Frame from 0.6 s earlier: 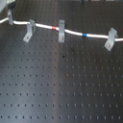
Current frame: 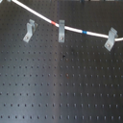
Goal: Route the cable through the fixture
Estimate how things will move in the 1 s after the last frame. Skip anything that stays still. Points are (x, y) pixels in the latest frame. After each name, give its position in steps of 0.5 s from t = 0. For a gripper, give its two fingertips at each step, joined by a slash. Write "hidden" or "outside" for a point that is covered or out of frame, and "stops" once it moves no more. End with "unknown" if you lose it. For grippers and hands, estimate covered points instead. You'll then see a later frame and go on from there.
white cable with colored bands: (61, 26) (58, 30) (59, 29)
robot gripper: (9, 1)/(11, 0) (15, 4)/(16, 2) (18, 10)/(19, 8)

